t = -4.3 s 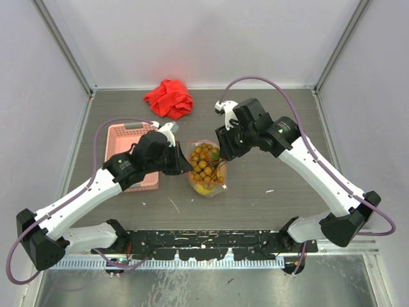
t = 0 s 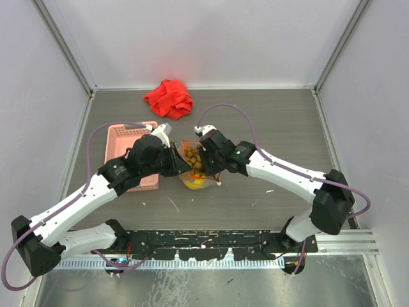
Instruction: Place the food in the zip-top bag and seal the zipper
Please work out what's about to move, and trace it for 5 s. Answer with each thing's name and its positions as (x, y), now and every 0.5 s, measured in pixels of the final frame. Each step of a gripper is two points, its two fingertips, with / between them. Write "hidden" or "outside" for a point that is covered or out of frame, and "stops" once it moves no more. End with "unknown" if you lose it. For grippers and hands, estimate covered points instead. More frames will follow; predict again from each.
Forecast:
clear zip-top bag with orange zipper: (199, 165) (200, 165) (202, 164) (203, 164) (204, 164) (205, 163) (206, 163) (207, 163) (208, 162) stops
bunch of small brown longans: (197, 161) (198, 161) (199, 161) (201, 162) (202, 162) (203, 163) (205, 163) (206, 163) (207, 164) stops
robot's left gripper: (189, 167)/(190, 167) (188, 165)/(189, 165) (188, 165)/(189, 165) (188, 165)/(189, 165) (178, 154)/(185, 154) (200, 161)/(205, 162) (211, 165)/(215, 166) (210, 166)/(215, 166) (209, 164)/(213, 164) (202, 161)/(208, 162) (211, 162)/(217, 164)
robot's right gripper: (204, 170)/(209, 168) (205, 161)/(214, 157) (216, 167)/(224, 164) (218, 164)/(218, 164) (218, 158)/(218, 158) (217, 157)/(217, 157) (216, 157)/(216, 157) (217, 157)/(217, 157) (220, 155)/(220, 155) stops

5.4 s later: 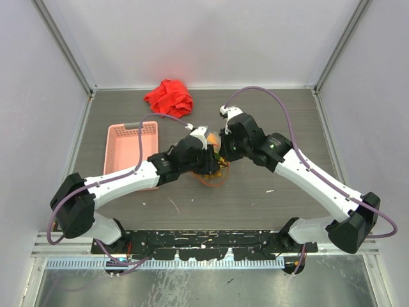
clear zip-top bag with orange zipper: (211, 161) (211, 162) (211, 163) (211, 164) (211, 165) (211, 165) (211, 166) (211, 167) stops
robot's left gripper: (212, 165)/(218, 166) (207, 160)/(216, 161) (207, 167)/(219, 172) (214, 176)/(219, 179) (208, 171)/(209, 172) (205, 177)/(206, 178) (206, 178)/(207, 179) (207, 179)/(207, 180) (207, 180)/(208, 180) (205, 174)/(212, 181) (208, 156)/(216, 162)
robot's right gripper: (220, 154)/(220, 154) (221, 154)/(221, 154) (220, 149)/(220, 149) (220, 149)/(221, 149) (219, 149)/(225, 147) (226, 153)/(240, 144) (226, 176)/(232, 167) (225, 171)/(230, 162) (226, 169)/(227, 167) (229, 169)/(230, 167) (230, 169)/(231, 167)

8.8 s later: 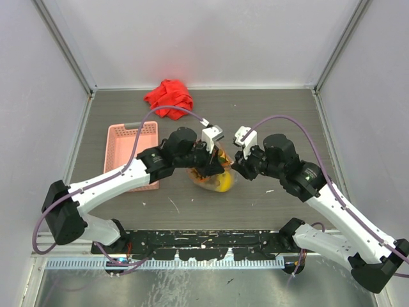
clear zip-top bag with orange zipper: (212, 168) (212, 167) (211, 166) (211, 166) (206, 167) (204, 167) (203, 168) (203, 168) (204, 168) (206, 168) (209, 167)
bunch of small brown longans: (207, 166) (207, 162) (206, 159) (207, 159) (200, 167) (198, 169) (199, 170) (199, 170) (201, 172) (203, 172) (210, 172)
robot's left gripper: (223, 169)/(223, 169) (217, 165)/(217, 166) (216, 166)/(216, 167) (216, 167)/(217, 168) (214, 160)/(220, 167) (218, 145)/(225, 160) (226, 154)/(228, 163) (226, 157)/(228, 165) (225, 161)/(225, 162) (221, 161)/(221, 162) (216, 158)/(216, 159)
robot's right gripper: (232, 166)/(234, 163) (226, 167)/(232, 159) (222, 167)/(228, 157) (222, 162)/(224, 158) (223, 161)/(224, 161) (224, 163)/(224, 163) (224, 164)/(224, 164) (224, 164)/(224, 164) (225, 164)/(226, 164) (227, 162)/(228, 161) (232, 157)/(233, 156)

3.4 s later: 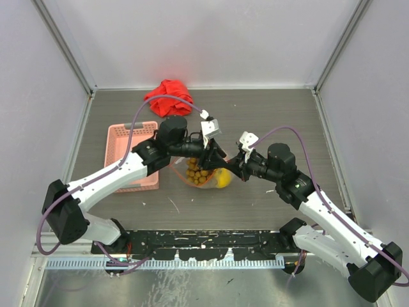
clear zip-top bag with orange zipper: (203, 168) (204, 168) (205, 168) (209, 167) (213, 167) (218, 166) (223, 166) (226, 163) (222, 151) (217, 147) (215, 144)
bunch of small brown longans: (199, 170) (200, 171) (203, 172) (208, 172) (214, 171) (219, 170) (224, 167) (226, 161) (221, 145) (215, 140) (211, 137)
robot's left gripper: (226, 157)/(228, 164) (226, 162)/(227, 163) (222, 160)/(222, 161) (217, 159)/(217, 160) (213, 158)/(214, 159) (202, 161)/(203, 162) (190, 169)/(191, 170) (192, 168)/(193, 169) (192, 144)/(195, 145) (178, 135)/(195, 137) (141, 131)/(165, 131)
robot's right gripper: (224, 164)/(224, 164) (225, 164)/(225, 164) (227, 162)/(227, 162) (231, 158)/(231, 158) (238, 152)/(238, 152) (246, 147)/(246, 147) (255, 143)/(256, 143) (252, 141)/(252, 141) (246, 129)/(249, 129) (244, 124)/(262, 127) (262, 125)/(284, 129)

